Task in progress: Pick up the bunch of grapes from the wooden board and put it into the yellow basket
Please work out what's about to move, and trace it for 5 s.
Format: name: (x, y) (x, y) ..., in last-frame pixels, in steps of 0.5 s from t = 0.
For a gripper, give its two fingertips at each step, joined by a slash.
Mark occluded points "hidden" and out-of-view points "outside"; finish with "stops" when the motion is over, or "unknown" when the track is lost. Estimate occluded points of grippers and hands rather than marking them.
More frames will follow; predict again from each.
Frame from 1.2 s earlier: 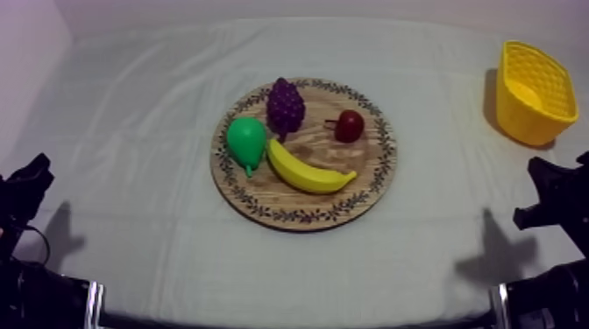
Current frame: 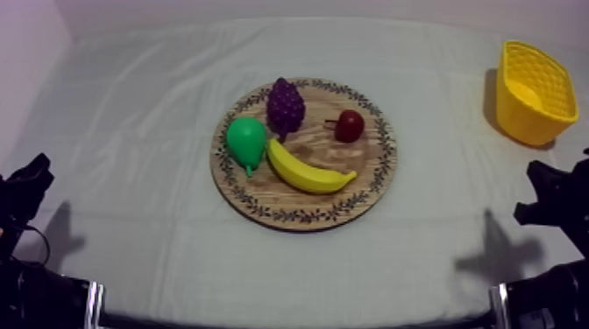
purple grape bunch: (285, 108) (285, 108) (285, 108) (285, 108) (285, 108) (285, 108) (285, 108) (285, 108) (287, 105) (311, 85) (406, 28)
robot's right gripper: (543, 172)/(543, 172) (558, 128)/(558, 128) (544, 33)/(544, 33) outside (358, 10)/(360, 10) (287, 62)/(336, 51) (275, 86)/(331, 72) (273, 107)/(324, 92) (276, 108)/(317, 96) (292, 93)/(330, 81) (388, 24)/(429, 21)

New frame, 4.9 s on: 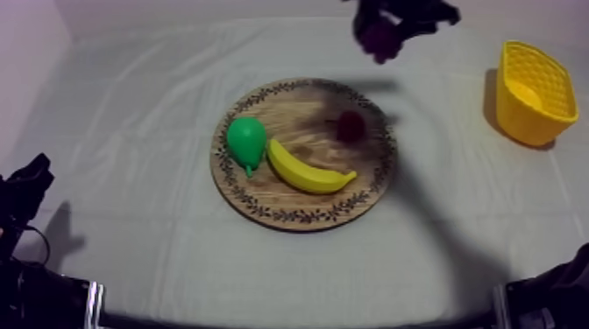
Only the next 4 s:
purple grape bunch: (380, 38) (487, 17) (538, 63) (543, 108) (531, 99) stops
robot's right gripper: (363, 40)/(403, 34) (484, 2)/(521, 9) (533, 37)/(566, 50) (524, 42)/(571, 60) (547, 42)/(571, 50) (572, 75)/(576, 76) (564, 137)/(565, 137) (550, 162)/(550, 162) (546, 170)/(546, 170)

